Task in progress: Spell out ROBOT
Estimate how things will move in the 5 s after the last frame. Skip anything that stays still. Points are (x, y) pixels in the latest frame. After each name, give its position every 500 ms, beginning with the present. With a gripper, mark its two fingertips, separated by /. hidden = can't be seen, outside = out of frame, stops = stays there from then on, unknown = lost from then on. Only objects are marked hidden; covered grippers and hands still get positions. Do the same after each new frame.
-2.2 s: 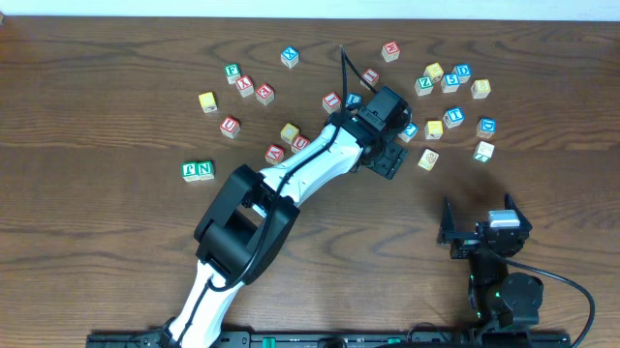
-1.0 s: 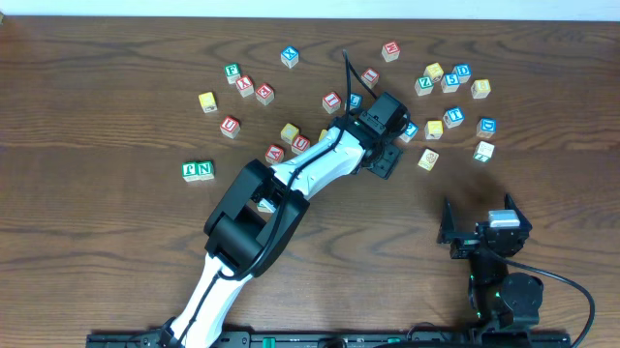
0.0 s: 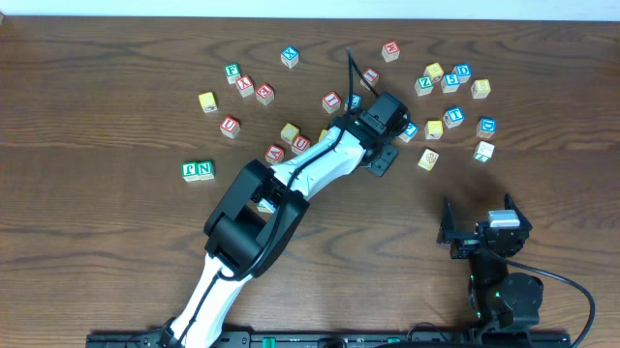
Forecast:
robot's left gripper: (372, 152)/(380, 158) (359, 165)/(366, 173) (348, 173)/(350, 184) (331, 186)/(328, 196) (345, 182)/(343, 192) (338, 186)/(334, 195) (337, 186)/(332, 195) (337, 189)/(332, 198) (344, 178)/(324, 210) (344, 177)/(324, 210) (346, 128)/(331, 172)

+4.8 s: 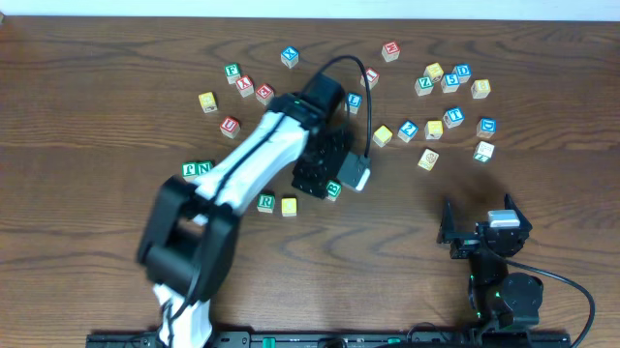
robot's left gripper: (346, 160)/(326, 197) (321, 93)/(339, 139) (273, 121)/(321, 118) (267, 143)/(298, 127) (267, 168)/(290, 143) (281, 176)/(300, 154) (314, 182)/(335, 162) (321, 191)/(343, 171) (324, 193)/(345, 172) stops

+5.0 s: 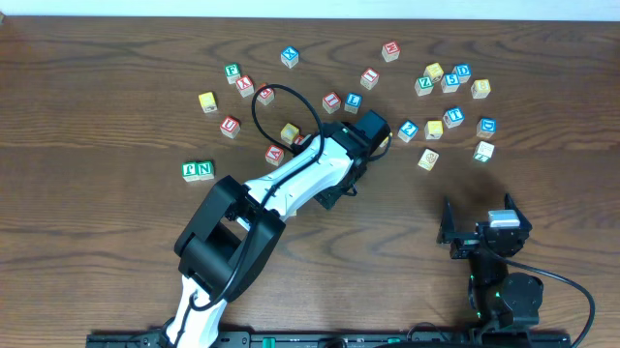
green B block: hidden hidden hidden hidden hidden (318, 194) (312, 201) (310, 205) (311, 207) (313, 210) (308, 207)
robot's left gripper: (323, 196)/(344, 175) (322, 199)/(341, 180) (327, 194)/(337, 185) (328, 193)/(336, 186) (326, 191)/(336, 188) (315, 192)/(326, 191) (308, 196)/(318, 195) (305, 200)/(315, 200) (308, 204)/(319, 205) (309, 209)/(320, 209) (307, 211)/(318, 213)

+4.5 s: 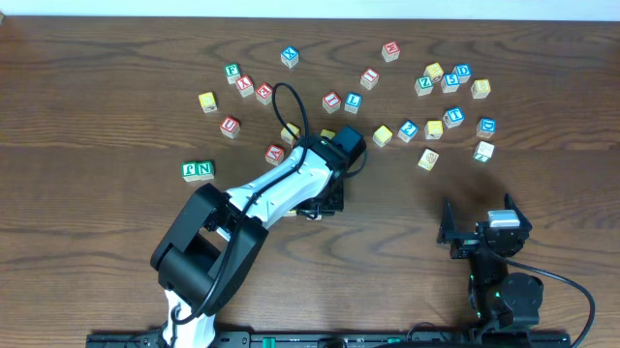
green B block: (313, 210) (308, 207) (303, 203) (298, 200) (304, 205) stops
robot's left gripper: (309, 209)/(320, 209) (307, 211)/(318, 213) (301, 202)/(312, 203) (292, 197)/(303, 198) (300, 204)/(311, 204) (300, 204)/(311, 204) (293, 207)/(315, 208) (293, 207)/(315, 208) (289, 181)/(329, 182) (302, 155)/(347, 148) (307, 148)/(345, 126)

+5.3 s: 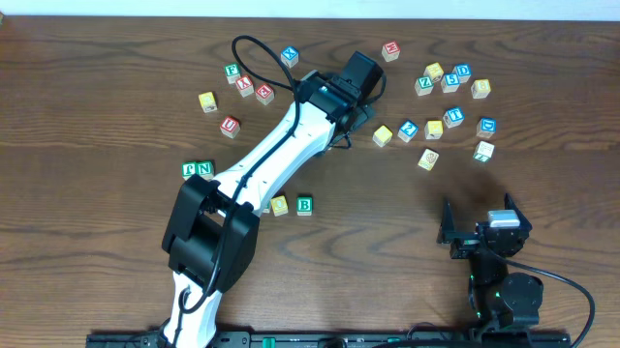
robot's left gripper: (317, 137)/(353, 112) (315, 138)/(344, 105) (319, 147)/(345, 114) (319, 151)/(344, 118) (315, 155)/(336, 121) (314, 159)/(333, 128) (318, 153)/(330, 133) (321, 149)/(328, 137) (324, 143)/(333, 134) (315, 140)/(327, 135) (322, 133)/(340, 122)

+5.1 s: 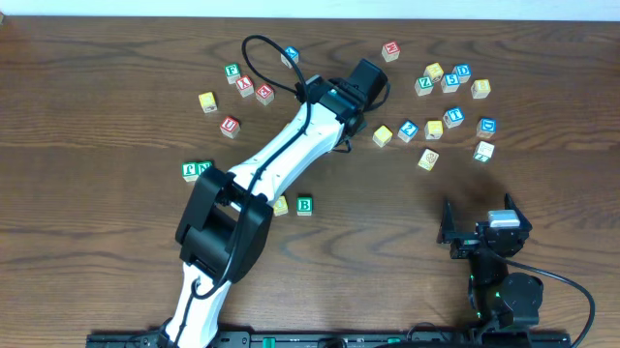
robot's left gripper: (322, 135)/(340, 123) (322, 144)/(339, 132) (321, 147)/(339, 136) (323, 146)/(337, 136) (327, 143)/(335, 138) (324, 144)/(333, 139) (306, 159)/(316, 157) (330, 174)/(340, 174) (329, 176)/(341, 175) (328, 197)/(339, 196) (325, 206)/(335, 206)

